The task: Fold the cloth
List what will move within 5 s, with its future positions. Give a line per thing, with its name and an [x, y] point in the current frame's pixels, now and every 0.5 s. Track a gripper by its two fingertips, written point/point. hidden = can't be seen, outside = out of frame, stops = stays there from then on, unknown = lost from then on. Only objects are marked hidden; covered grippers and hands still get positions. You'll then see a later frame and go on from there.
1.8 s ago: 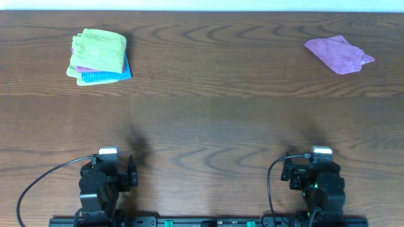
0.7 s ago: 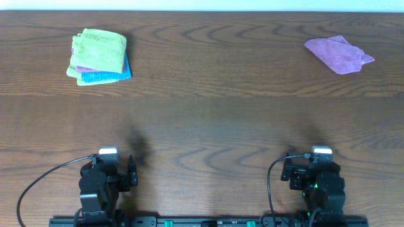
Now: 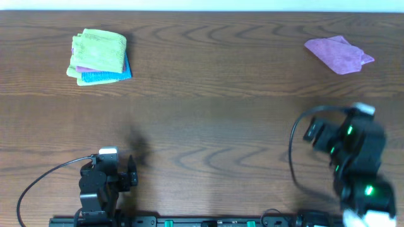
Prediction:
purple cloth: [339, 54] [339, 54] [339, 54] [339, 54] [339, 54] [338, 54] [338, 56] [313, 74] [273, 97] [240, 103] [224, 101]
robot's right gripper: [314, 116]/[349, 128] [337, 63]/[372, 78] [351, 41]/[383, 58] [344, 32]/[373, 46] [331, 50]/[354, 62] [333, 54]/[346, 61] [337, 62]/[337, 62] [344, 39]/[344, 39] [276, 78]/[276, 78] [242, 92]/[242, 92] [178, 110]/[192, 101]

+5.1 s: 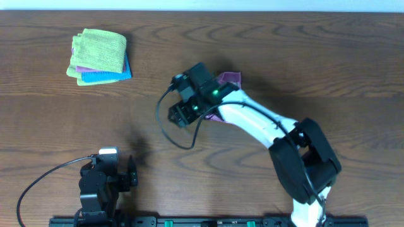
purple cloth: [222, 100] [218, 103] [218, 103] [218, 103] [217, 102] [217, 102] [172, 88] [200, 86] [229, 85] [233, 75] [217, 62]
robot's right gripper: [168, 120]/[184, 108] [194, 100]/[214, 90] [206, 92]/[222, 87] [206, 91]/[224, 85] [208, 89]/[222, 84] [210, 85]/[210, 85] [161, 92]/[161, 92] [203, 78]/[203, 78] [254, 57]/[254, 57] [243, 42]/[243, 42] [198, 45]/[202, 43]

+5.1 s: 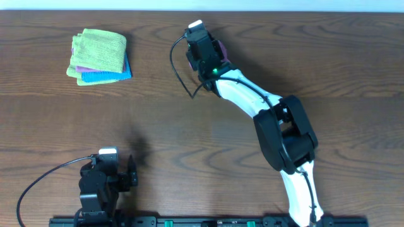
purple cloth: [212, 60] [242, 62] [240, 63] [240, 63] [240, 63] [237, 66] [189, 102] stops
robot's left gripper: [98, 159]/[130, 158] [98, 159]/[130, 158] [99, 160]/[130, 157] [99, 161]/[129, 154] [99, 161]/[129, 154] [99, 161]/[129, 154] [100, 161]/[129, 154] [107, 161]/[135, 154] stops
robot's right gripper: [198, 45]/[210, 40] [217, 22]/[243, 15] [233, 54]/[258, 48] [215, 55]/[238, 53] [219, 61]/[230, 60] [218, 67]/[218, 67] [177, 91]/[200, 77] [235, 63]/[253, 64] [225, 70]/[238, 72] [218, 69]/[230, 72] [217, 72]/[217, 72]

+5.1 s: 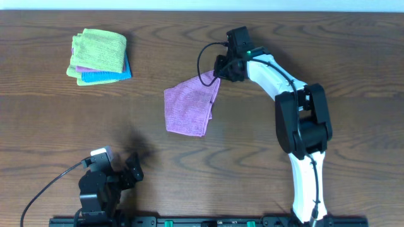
purple cloth: [191, 104] [219, 102] [230, 97] [207, 96] [192, 96] stops
robot's left gripper: [108, 161]/[135, 154] [114, 165]/[132, 149] [121, 165]/[137, 149] stops
robot's right gripper: [218, 73]/[218, 73] [250, 55]/[250, 55] [231, 36]/[231, 36] [156, 78]/[156, 78] [136, 78]/[156, 66] [178, 104]/[195, 89] [177, 118]/[191, 101] [178, 124]/[190, 106] [178, 131]/[189, 114] [185, 123]/[188, 119] [185, 114]/[186, 112]

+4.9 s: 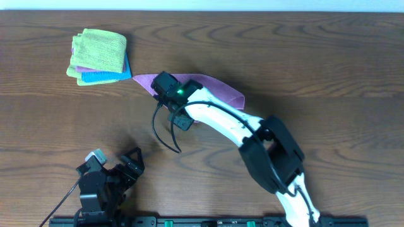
purple cloth: [192, 95] [193, 93] [193, 91] [195, 88] [199, 84] [203, 83] stops
robot's right gripper: [186, 116]/[187, 115] [185, 111]/[186, 110] [188, 100]/[188, 100] [190, 82]/[190, 82] [211, 65]/[222, 57] [226, 61]/[239, 54] [216, 61]/[231, 54] [217, 67]/[231, 63] [213, 74]/[225, 71] [210, 76]/[220, 73] [216, 65]/[216, 65]

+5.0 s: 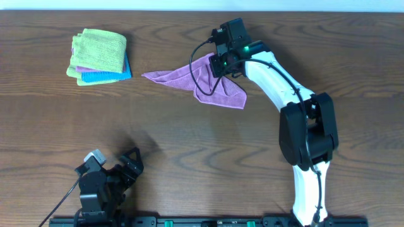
purple cloth: [203, 82] [216, 69] [227, 68] stops
robot's right gripper: [216, 65]/[216, 65] [245, 41]/[245, 41] [253, 35]/[282, 33] [229, 48]/[253, 49] [216, 67]/[236, 71] [214, 68]/[230, 72] [217, 73]/[225, 76] [218, 81]/[230, 85] [212, 70]/[229, 77] [213, 70]/[228, 76] [220, 74]/[222, 75]

